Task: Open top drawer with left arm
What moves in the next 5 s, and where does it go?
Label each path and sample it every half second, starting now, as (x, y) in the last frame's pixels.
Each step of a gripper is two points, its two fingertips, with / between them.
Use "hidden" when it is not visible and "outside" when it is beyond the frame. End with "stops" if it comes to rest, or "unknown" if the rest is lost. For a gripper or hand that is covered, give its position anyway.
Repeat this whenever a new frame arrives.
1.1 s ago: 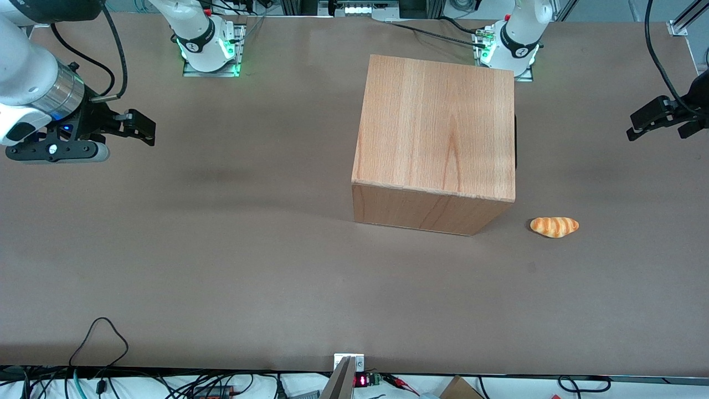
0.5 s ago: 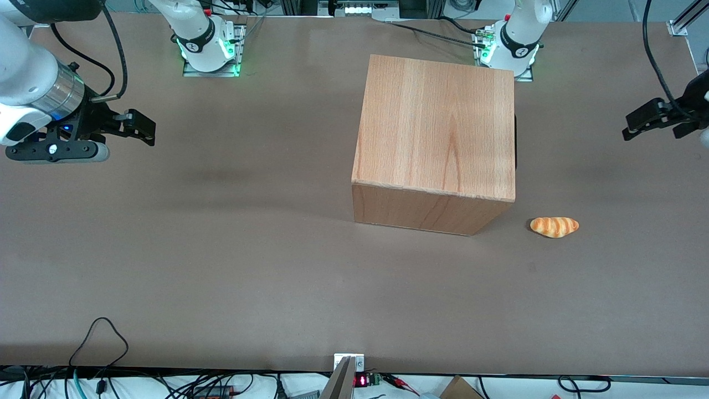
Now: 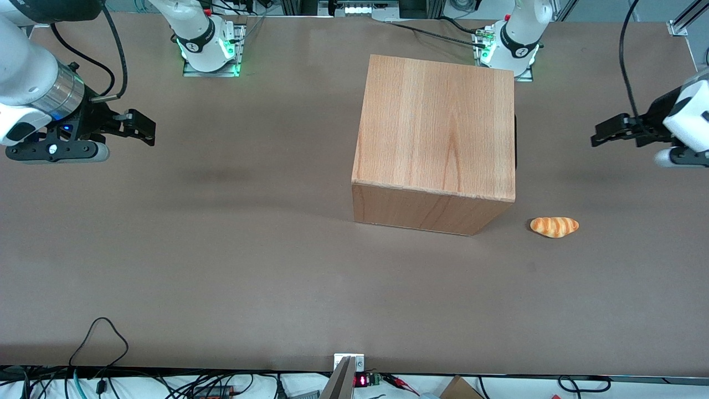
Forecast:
wooden top drawer with black handle: (455, 146) (455, 146) (455, 146) (455, 146) (455, 146) (455, 146) (456, 146) (461, 147) (475, 148) (490, 149) (508, 151)
right gripper: (592, 142)/(596, 130) (559, 146)/(563, 135) (534, 150)/(538, 140) (520, 151)/(524, 142) (514, 150)/(517, 142) (513, 148)/(515, 142) (512, 147)/(514, 142) (517, 149)/(519, 144) (530, 154)/(532, 148) (546, 157)/(548, 151) (565, 160)/(567, 155)

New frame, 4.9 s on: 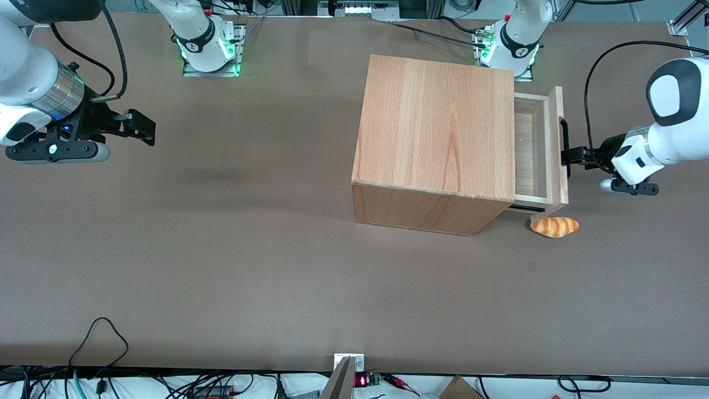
wooden top drawer with black handle: (505, 151) (524, 152) (536, 153) (542, 154) stops
right gripper: (562, 160)/(564, 154) (582, 163)/(585, 157) (595, 165)/(598, 159) (602, 166)/(605, 159) (611, 165)/(617, 157) (625, 159)/(638, 149) (645, 157)/(658, 143) (639, 161)/(648, 145) (625, 158)/(631, 143) (629, 146)/(634, 128) (634, 133)/(637, 114)

